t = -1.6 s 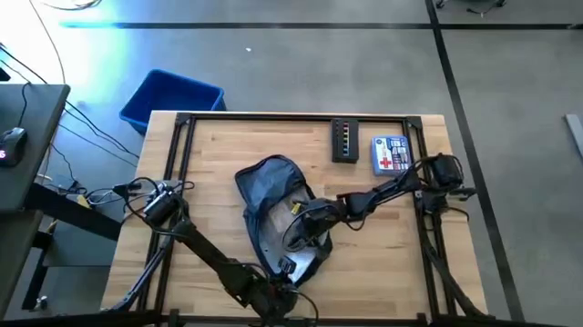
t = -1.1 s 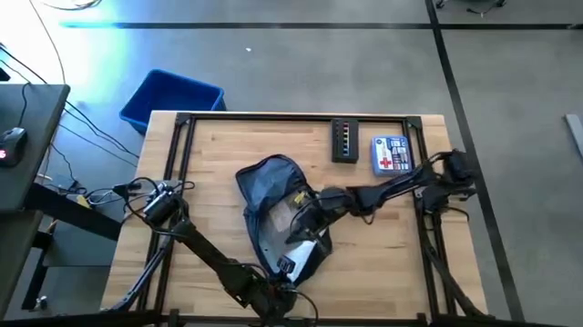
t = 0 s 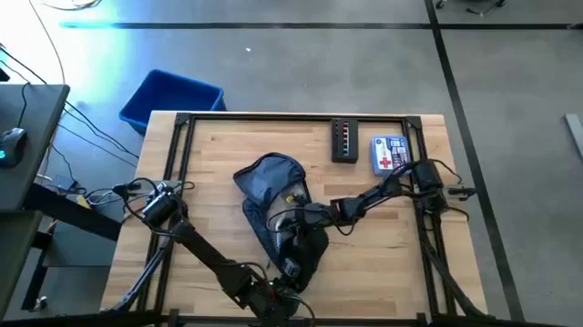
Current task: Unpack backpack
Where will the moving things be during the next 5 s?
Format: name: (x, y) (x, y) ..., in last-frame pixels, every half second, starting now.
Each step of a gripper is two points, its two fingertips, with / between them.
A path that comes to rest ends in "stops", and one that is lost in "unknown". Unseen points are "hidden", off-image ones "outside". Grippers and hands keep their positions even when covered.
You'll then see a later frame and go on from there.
dark blue backpack: (282, 218) (283, 219) (284, 220) (287, 221) (293, 226) (295, 227) (295, 228) (295, 228) (304, 229) (310, 229) (315, 230)
clear plastic pouch with white edge: (287, 223) (288, 227) (289, 231) (291, 233) (295, 241) (295, 246) (297, 247) (297, 250) (303, 249) (308, 249) (312, 250)
left gripper: (290, 261)/(294, 263) (284, 260)/(289, 262) (280, 259)/(284, 261) (278, 260)/(283, 264) (288, 261)/(293, 268) (315, 256)/(317, 264) (312, 264)/(314, 272) (314, 263)/(316, 270) (332, 251)/(333, 258) (332, 253)/(332, 261) (328, 256)/(328, 265)
right gripper: (278, 229)/(285, 239) (286, 248)/(292, 256) (293, 263)/(297, 269) (294, 264)/(298, 269) (306, 264)/(308, 270) (314, 265)/(315, 271) (318, 267)/(319, 272) (319, 267)/(320, 272) (332, 268)/(332, 273) stops

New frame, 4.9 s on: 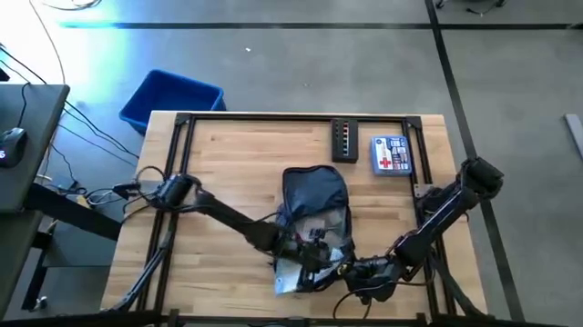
dark blue backpack: (314, 230) (316, 229) (317, 229) (318, 229) (316, 231) (300, 235) (303, 236) (312, 236) (308, 236) (296, 236) (288, 235)
left gripper: (332, 255)/(331, 263) (316, 261)/(318, 270) (301, 267)/(305, 276) (288, 269)/(294, 279) (286, 266)/(292, 275) (277, 263)/(281, 268) (278, 262)/(281, 265) (282, 261)/(285, 265) (281, 262)/(284, 265) (278, 263)/(281, 267) (276, 264)/(279, 267)
right gripper: (335, 266)/(336, 272) (336, 266)/(337, 272) (337, 266)/(337, 272) (337, 266)/(338, 272) (337, 266)/(338, 272) (339, 260)/(341, 265) (334, 263)/(336, 269) (326, 268)/(329, 277) (318, 267)/(322, 276) (310, 260)/(315, 269) (306, 254)/(311, 263)

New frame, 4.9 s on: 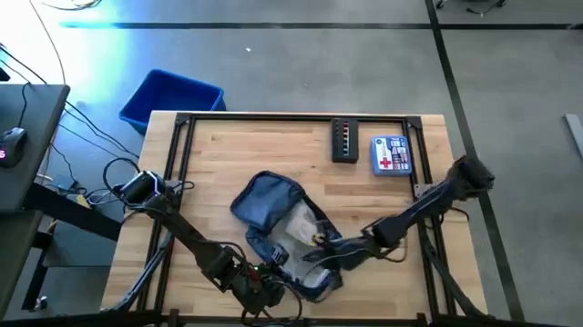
dark blue backpack: (287, 235) (292, 235) (293, 234) (295, 236) (296, 239) stops
clear plastic pouch with white edge: (302, 244) (305, 245) (304, 245) (312, 249) (313, 252) (313, 252) (313, 252) (316, 251) (318, 251) stops
black box with row of ports: (344, 140) (344, 140) (344, 140) (344, 140) (344, 140) (344, 140) (344, 140) (335, 144) (326, 146) (316, 146) (306, 146)
left gripper: (276, 264)/(279, 268) (276, 261)/(279, 265) (273, 259)/(276, 263) (287, 267)/(292, 273) (278, 256)/(280, 270) (296, 177)/(302, 177) (312, 140)/(317, 136) (315, 141)/(321, 137) (308, 142)/(315, 138) (299, 143)/(307, 139) (290, 143)/(299, 140)
right gripper: (303, 255)/(309, 263) (315, 248)/(320, 260) (323, 243)/(328, 255) (332, 226)/(339, 241) (343, 182)/(347, 197) (354, 144)/(363, 149) (353, 130)/(360, 135) (343, 136)/(349, 147) (333, 137)/(339, 151) (322, 137)/(330, 152) (312, 136)/(320, 153)

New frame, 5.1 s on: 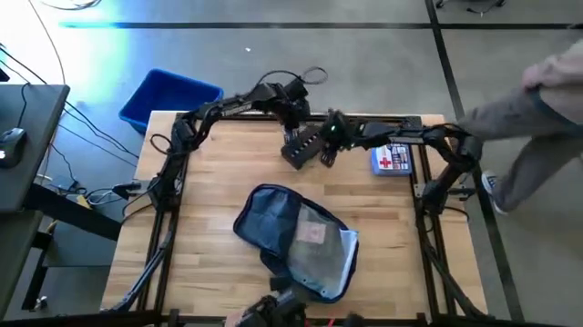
black box with row of ports: (304, 146) (299, 153) (293, 160) (288, 167) (296, 165) (303, 164) (307, 163) (306, 165) stops
left gripper: (288, 144)/(297, 140) (279, 147)/(289, 145) (270, 151)/(281, 150) (261, 154)/(273, 154) (265, 166)/(275, 164) (269, 177)/(277, 173) (273, 182)/(281, 176) (278, 176)/(285, 170) (276, 184)/(284, 174) (281, 183)/(291, 164) (283, 183)/(291, 164)
right gripper: (310, 136)/(318, 153) (311, 144)/(319, 160) (312, 152)/(320, 166) (313, 160)/(321, 173) (317, 156)/(325, 167) (321, 152)/(329, 161) (321, 153)/(329, 163) (313, 161)/(322, 178) (315, 163)/(318, 179) (308, 158)/(307, 174) (307, 161)/(308, 174)

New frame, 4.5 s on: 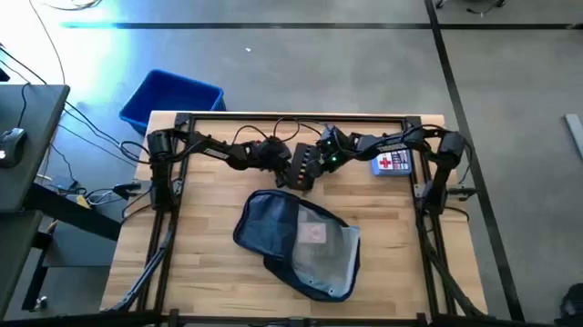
black box with row of ports: (302, 166) (302, 164) (303, 164) (303, 164) (304, 167) (307, 172) (310, 175) (311, 178) (312, 183) (316, 200) (320, 216)
left gripper: (281, 183)/(291, 164) (283, 183)/(291, 164) (285, 184)/(293, 164) (286, 185)/(295, 164) (288, 185)/(297, 164) (289, 187)/(299, 171) (284, 189)/(292, 181) (266, 197)/(274, 192) (248, 207)/(255, 204) (238, 223)/(246, 218) (232, 236)/(241, 232)
right gripper: (308, 158)/(307, 174) (307, 161)/(308, 174) (307, 160)/(309, 173) (307, 159)/(311, 172) (304, 164)/(311, 172) (303, 171)/(312, 174) (306, 168)/(315, 171) (307, 172)/(316, 176) (308, 181)/(317, 185) (311, 201)/(319, 206) (314, 219)/(321, 225)

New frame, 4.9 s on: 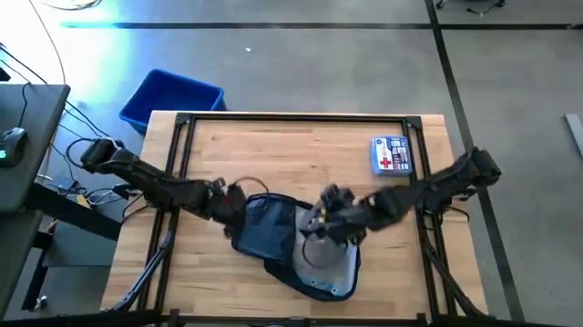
dark blue backpack: (298, 246) (298, 246) (298, 245) (298, 247) (295, 242) (292, 235) (289, 228) (285, 227) (285, 228) (282, 226) (274, 229)
clear plastic pouch with white edge: (324, 251) (324, 251) (324, 251) (323, 254) (318, 249) (312, 243) (305, 237) (307, 224) (304, 222) (299, 221) (291, 219)
black box with row of ports: (320, 213) (321, 224) (321, 234) (322, 240) (313, 234) (300, 225) (288, 216) (282, 219) (284, 223) (274, 228) (267, 231)
left gripper: (230, 235)/(240, 230) (236, 240)/(245, 242) (241, 245)/(250, 254) (253, 245)/(259, 254) (257, 239)/(262, 246) (258, 232)/(263, 238) (259, 225)/(264, 229) (256, 228)/(261, 231) stops
right gripper: (313, 217)/(321, 223) (316, 227)/(323, 233) (318, 236)/(325, 243) (320, 241)/(326, 248) (310, 235)/(316, 242) (298, 227)/(304, 234) (287, 219)/(292, 226) (281, 224)/(286, 231) (283, 227)/(289, 234) (274, 225)/(280, 232) (269, 226)/(275, 233)

